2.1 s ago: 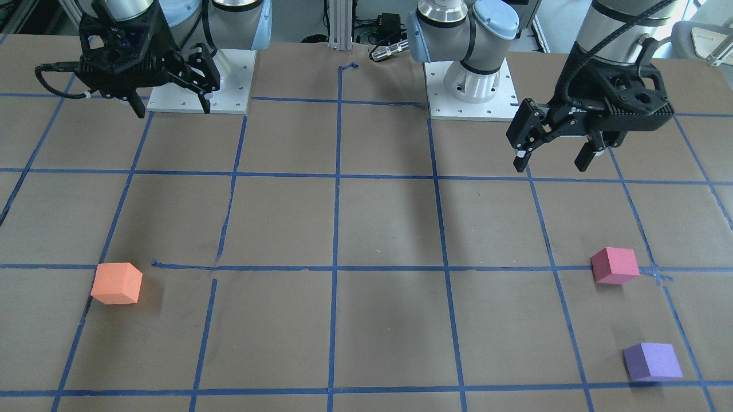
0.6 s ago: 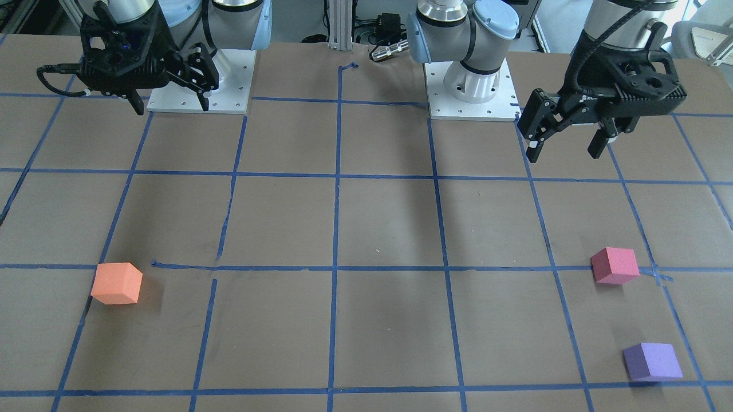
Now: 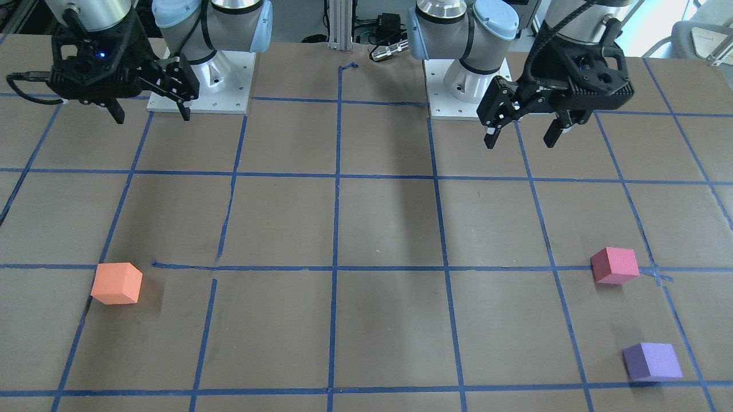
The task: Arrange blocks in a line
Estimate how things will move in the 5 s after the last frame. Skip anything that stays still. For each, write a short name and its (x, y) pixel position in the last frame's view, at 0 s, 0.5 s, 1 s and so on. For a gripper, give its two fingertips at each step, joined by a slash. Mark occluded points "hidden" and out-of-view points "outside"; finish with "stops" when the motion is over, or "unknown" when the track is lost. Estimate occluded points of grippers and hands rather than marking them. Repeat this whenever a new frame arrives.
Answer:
orange block: (117, 283) (117, 283) (117, 283) (117, 283) (117, 283) (117, 283) (136, 286) (173, 291) (211, 297) (256, 302) (308, 307)
robot's left gripper: (547, 147)/(492, 148) (528, 138)/(474, 138) (541, 141)/(485, 141) (542, 142)/(487, 142) (545, 142)/(489, 142) (542, 142)/(487, 142) (542, 144)/(487, 144) (542, 143)/(488, 143) (542, 147)/(487, 145) (545, 150)/(488, 146) (549, 149)/(493, 144)
robot's right gripper: (185, 118)/(124, 120) (130, 163)/(69, 169) (104, 240)/(46, 246) (110, 279)/(57, 285) (124, 287)/(75, 292) (136, 286)/(89, 290) (142, 275)/(103, 279) (125, 279)/(96, 281) (192, 285)/(162, 284) (290, 295)/(262, 292) (355, 302)/(328, 301)

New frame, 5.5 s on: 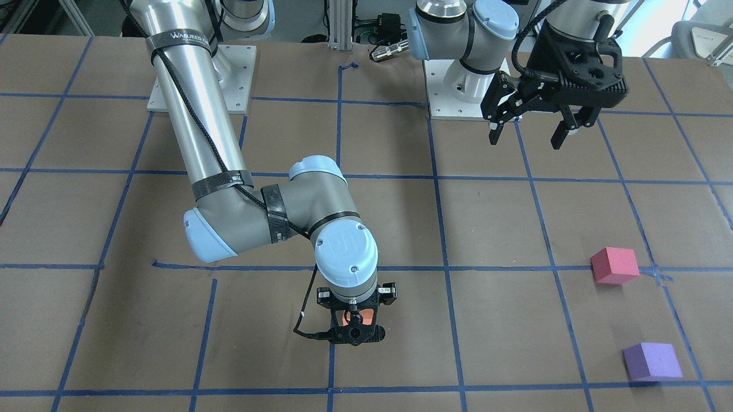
orange block: (361, 311) (361, 311) (361, 311) (361, 311) (361, 311) (361, 311) (361, 311) (361, 311) (367, 313) (386, 317) (406, 322)
robot's left gripper: (550, 147)/(493, 143) (552, 147)/(495, 143) (559, 148)/(502, 145) (560, 153)/(502, 150) (552, 192)/(497, 190) (500, 262)/(450, 261) (439, 313)/(391, 316) (392, 332)/(347, 339) (371, 323)/(327, 327) (381, 318)/(343, 321) (392, 325)/(366, 327)
robot's right gripper: (372, 302)/(346, 304) (381, 300)/(342, 302) (385, 283)/(339, 285) (339, 255)/(287, 259) (242, 210)/(184, 216) (186, 156)/(124, 156) (194, 146)/(133, 148) (203, 146)/(143, 147) stops

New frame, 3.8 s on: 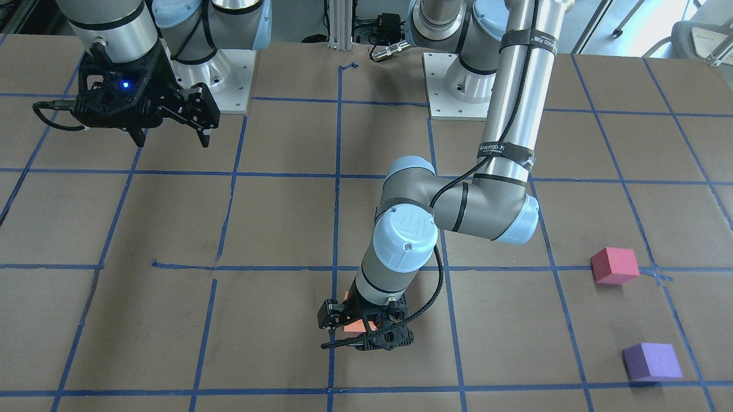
orange block: (361, 311) (380, 316) (400, 320) (446, 323) (557, 320) (597, 317) (638, 313) (644, 310) (635, 306) (627, 303) (626, 304)
robot's left gripper: (376, 326)/(332, 332) (376, 318)/(335, 321) (381, 322)/(355, 324) (457, 332)/(429, 333) (572, 330)/(543, 329) (642, 329)/(616, 326) (657, 329)/(633, 326) (647, 318)/(624, 316) (639, 315)/(617, 314) (632, 315)/(609, 314) (633, 314)/(607, 314)

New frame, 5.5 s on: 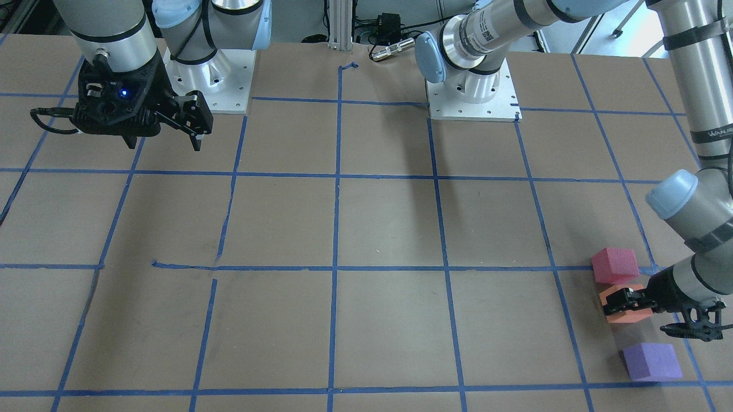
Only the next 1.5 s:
robot's left gripper: (635, 314)/(606, 313) (656, 297)/(611, 294) (654, 223)/(591, 212) (577, 167)/(514, 155)

